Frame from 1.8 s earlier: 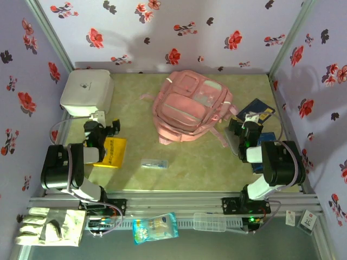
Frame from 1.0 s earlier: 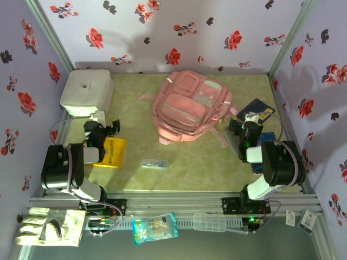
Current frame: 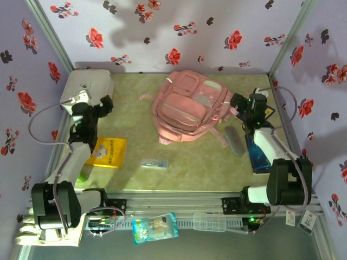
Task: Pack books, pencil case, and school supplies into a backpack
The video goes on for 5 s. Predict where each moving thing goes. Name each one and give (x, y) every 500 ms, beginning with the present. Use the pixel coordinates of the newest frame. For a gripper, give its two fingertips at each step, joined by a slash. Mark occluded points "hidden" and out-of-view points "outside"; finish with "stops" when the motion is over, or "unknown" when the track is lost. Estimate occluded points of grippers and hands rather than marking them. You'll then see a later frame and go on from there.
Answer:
pink backpack: (191, 106) (191, 106) (184, 105) (164, 101) (164, 101) (168, 100) (172, 99) stops
robot's left gripper: (86, 103)/(104, 95) (151, 110)/(166, 106) (158, 118)/(173, 114) (130, 103)/(146, 99) (132, 107)/(147, 99) (141, 122)/(155, 114) (145, 110)/(160, 104) (147, 114)/(164, 109) (164, 123)/(178, 120) (172, 127)/(183, 126) (174, 124)/(183, 124)
robot's right gripper: (237, 96)/(254, 104) (209, 100)/(223, 108) (199, 102)/(212, 110) (176, 106)/(186, 116) (196, 102)/(204, 111) (200, 109)/(200, 110) (205, 116)/(209, 122) (192, 117)/(196, 123) (191, 120)/(193, 125) (193, 119)/(193, 120) (190, 115)/(190, 115)

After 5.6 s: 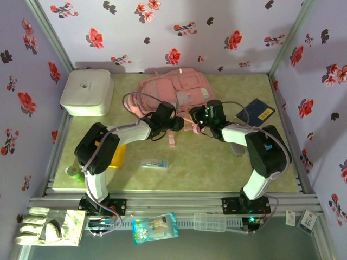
pink backpack: (172, 97) (172, 97) (174, 98) (176, 99) (178, 100) (178, 100) (179, 100) (183, 100) (186, 103) stops
robot's left gripper: (177, 121)/(183, 121) (177, 117)/(181, 117) (177, 118)/(177, 118) (164, 123)/(164, 123) (159, 126)/(160, 126) (161, 126)/(163, 126) (161, 125)/(162, 125) (155, 123)/(155, 123) (172, 129)/(172, 130) (172, 132)/(173, 132) (162, 128)/(162, 129)
robot's right gripper: (188, 111)/(188, 111) (188, 111)/(188, 111) (188, 112)/(188, 112) (194, 114)/(194, 114) (198, 115)/(198, 116) (198, 116)/(198, 116) (200, 115)/(200, 116) (205, 111)/(207, 113) (205, 111)/(210, 120) (193, 126)/(196, 131) (195, 126)/(195, 127)

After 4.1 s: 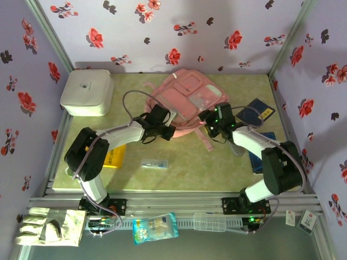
robot's left gripper: (173, 130)/(173, 130) (172, 132)/(172, 132) (159, 128)/(159, 128) (165, 130)/(165, 130) (173, 132)/(173, 132) (173, 132)/(173, 132) (159, 127)/(160, 127) (147, 121)/(147, 121) (160, 127)/(160, 127) (171, 132)/(171, 132) (167, 133)/(167, 133)
robot's right gripper: (199, 116)/(205, 126) (193, 126)/(195, 128) (195, 125)/(196, 126) (198, 116)/(200, 119) (199, 115)/(203, 123) (193, 126)/(196, 131) (196, 126)/(197, 127) (197, 120)/(198, 121) (200, 111)/(207, 119) (201, 123)/(208, 130) (203, 128)/(206, 131)

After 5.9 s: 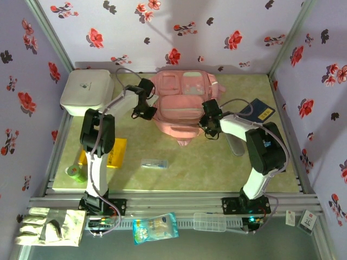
yellow book: (104, 152) (104, 152) (104, 152) (104, 152) (110, 149) (124, 143) (126, 141) (127, 141) (127, 141) (129, 138) (131, 133)
robot's left gripper: (148, 116)/(148, 116) (146, 110)/(147, 110) (129, 109)/(142, 111) (104, 141)/(122, 135) (108, 139)/(123, 131) (134, 131)/(150, 126) (104, 137)/(118, 125) (110, 147)/(121, 137) (114, 149)/(124, 139) (116, 141)/(123, 133) (123, 137)/(128, 131)
robot's right gripper: (202, 125)/(204, 127) (202, 124)/(204, 126) (198, 112)/(207, 119) (187, 105)/(198, 112) (182, 106)/(194, 112) (181, 108)/(193, 113) (148, 115)/(160, 115) (136, 132)/(144, 129) (137, 134)/(143, 132) (139, 133)/(144, 131) (140, 133)/(145, 131)

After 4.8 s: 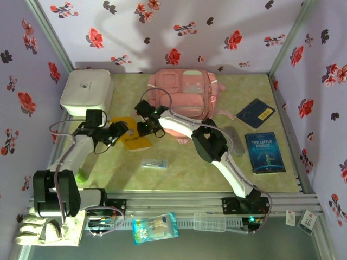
pink backpack: (182, 102) (182, 102) (182, 102) (182, 102) (182, 102) (182, 102) (182, 102) (181, 102) (177, 102) (174, 102) (171, 102)
yellow book: (131, 134) (131, 133) (130, 111) (139, 88) (147, 81) (151, 83) (167, 88) (191, 93) (196, 97) (202, 102) (207, 103)
robot's left gripper: (120, 136)/(127, 129) (124, 135)/(125, 134) (125, 113)/(126, 111) (136, 88)/(136, 86) (146, 84)/(146, 82) (147, 84)/(147, 82) (143, 96)/(150, 87) (159, 100)/(176, 103) (178, 102)/(188, 115) (176, 111)/(185, 121) (166, 116)/(177, 125)
robot's right gripper: (140, 133)/(145, 131) (140, 131)/(147, 129) (157, 99)/(170, 101) (162, 91)/(169, 101) (160, 87)/(162, 101) (160, 87)/(160, 92) (173, 94)/(173, 96) (207, 96)/(209, 97) (218, 107)/(220, 108) (216, 110)/(217, 111) (207, 108)/(208, 109)

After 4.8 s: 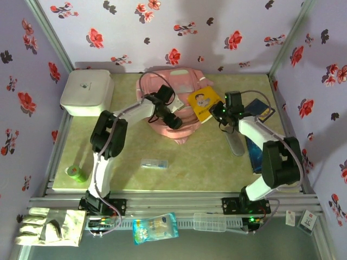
yellow book: (206, 104) (208, 101) (210, 99) (210, 101) (216, 99) (223, 103) (227, 100) (209, 109) (188, 101) (182, 98) (175, 96)
robot's left gripper: (169, 115)/(180, 124) (167, 111)/(178, 120) (173, 112)/(180, 121) (172, 112)/(177, 119) (173, 111)/(175, 113) (174, 98)/(174, 98) (174, 86)/(174, 86) (174, 83)/(175, 83) (173, 82)/(174, 82) (172, 81)/(172, 81) (170, 80)/(170, 80)
robot's right gripper: (210, 109)/(211, 111) (208, 102)/(210, 103) (212, 102)/(213, 103) (212, 104)/(214, 105) (216, 103)/(217, 104) (224, 105)/(226, 107) (227, 107)/(229, 108) (211, 114)/(212, 115) (190, 106)/(191, 107) (184, 100)/(184, 101) (178, 99)/(182, 105)

